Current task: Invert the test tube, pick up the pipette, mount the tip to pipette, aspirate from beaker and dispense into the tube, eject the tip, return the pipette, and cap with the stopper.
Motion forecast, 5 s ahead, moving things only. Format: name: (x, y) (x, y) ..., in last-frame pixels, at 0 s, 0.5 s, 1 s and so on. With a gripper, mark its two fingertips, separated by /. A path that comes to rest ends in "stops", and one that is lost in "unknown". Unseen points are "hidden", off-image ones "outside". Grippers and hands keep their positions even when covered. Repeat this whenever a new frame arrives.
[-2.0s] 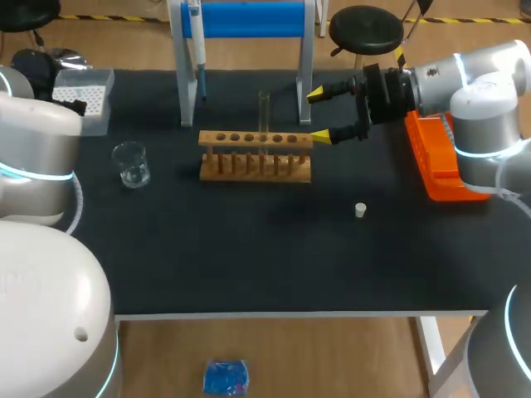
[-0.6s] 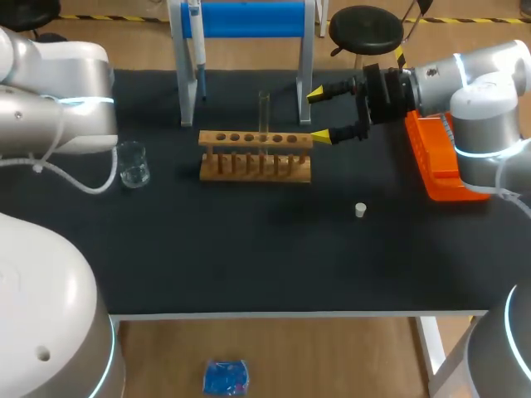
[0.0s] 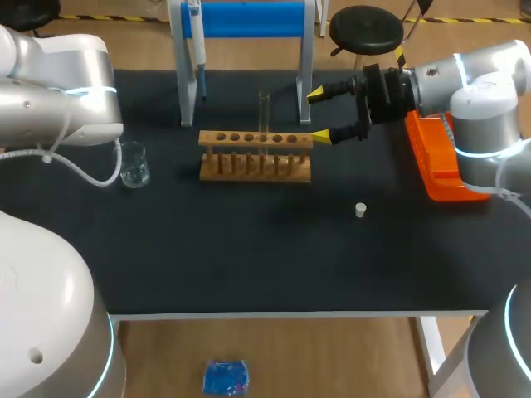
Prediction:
robot's left gripper: (68, 88)/(88, 88) (72, 89)/(89, 89) (74, 90)/(88, 89) (78, 91)/(82, 90) (77, 92)/(79, 92) (78, 91)/(80, 91) (75, 83)/(78, 84) (73, 72)/(76, 72) (74, 65)/(77, 65) (104, 59)/(107, 60) (94, 57)/(96, 59)

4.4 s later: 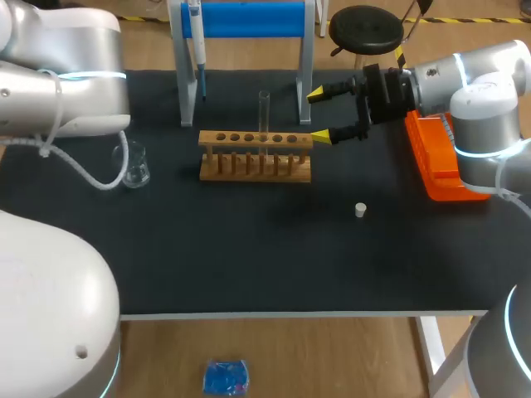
translucent blue pipette tip: hidden hidden (156, 77) (171, 81) (186, 85) (223, 98) (263, 114) (265, 125) (263, 130) stops
robot's left gripper: (99, 59)/(101, 60) (96, 57)/(98, 59) (144, 60)/(145, 63) (184, 71)/(184, 74) (184, 70)/(185, 73) (229, 90)/(230, 92) (282, 98)/(283, 100) (267, 115)/(268, 117) (267, 120)/(267, 122) stops

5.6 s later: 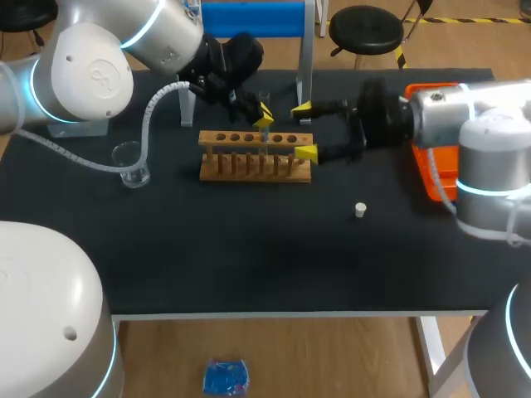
translucent blue pipette tip: (265, 131) (265, 131) (265, 131) (265, 131) (265, 131) (266, 131) (281, 128) (297, 127) (308, 128) (318, 128) (322, 129)
robot's left gripper: (270, 119)/(271, 121) (270, 119)/(271, 121) (270, 119)/(271, 121) (270, 119)/(271, 121) (270, 119)/(271, 121) (270, 119)/(271, 121) (268, 110)/(273, 130) (267, 105)/(275, 137) (267, 105)/(275, 137) (257, 98)/(267, 130) (138, 68)/(161, 92)
robot's right gripper: (293, 150)/(290, 116) (272, 158)/(269, 124) (260, 147)/(258, 117) (256, 141)/(254, 120) (254, 136)/(253, 125) (253, 132)/(253, 130) (260, 130)/(260, 128) (300, 127)/(300, 125) (308, 131)/(307, 129) stops

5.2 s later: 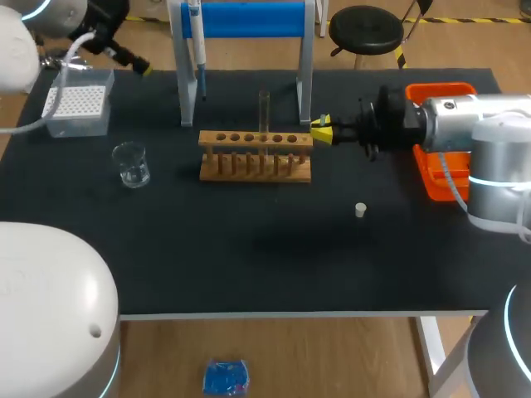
robot's left gripper: (120, 49)/(148, 70) (156, 40)/(193, 55) (169, 40)/(208, 53) (187, 34)/(226, 45) (180, 26)/(219, 32) (180, 21)/(219, 24) (180, 20)/(218, 22) (180, 19)/(218, 21) (180, 18)/(218, 20) (183, 17)/(214, 18) (194, 19)/(204, 20)

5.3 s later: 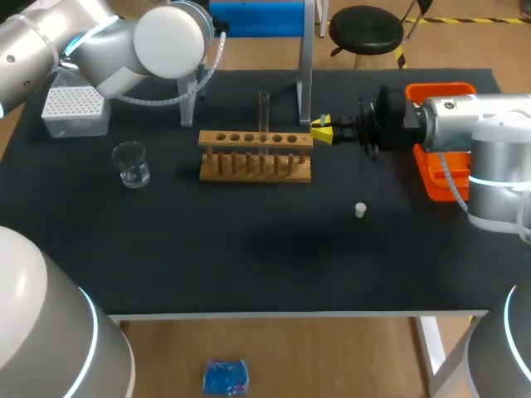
white and blue pipette: (198, 46) (198, 38) (197, 31) (197, 25) (197, 19) (199, 23) (193, 30) (212, 36) (233, 47) (249, 66) (257, 76)
robot's left gripper: (193, 19)/(204, 19) (192, 10)/(203, 11) (192, 2)/(203, 3) outside outside outside (196, 5)/(205, 11) (219, 8)/(227, 15) (237, 22)/(242, 31) (260, 46)/(264, 56) (257, 47)/(260, 56)

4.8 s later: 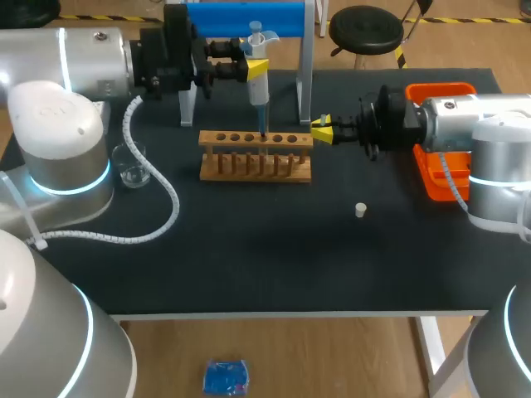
translucent blue pipette tip: (322, 129) (322, 129) (322, 129) (322, 129) (320, 128) (308, 128) (284, 138) (267, 142) (257, 144) stops
robot's left gripper: (264, 51)/(268, 61) (253, 44)/(255, 53) (258, 44)/(259, 53) (261, 45)/(262, 54) stops
robot's right gripper: (308, 131)/(308, 129) (308, 131)/(308, 129) (308, 131)/(308, 129) (308, 131)/(308, 129) (308, 131)/(308, 129) (295, 130)/(294, 127) (273, 142)/(272, 139) (256, 148)/(256, 145) (246, 149)/(246, 146) stops

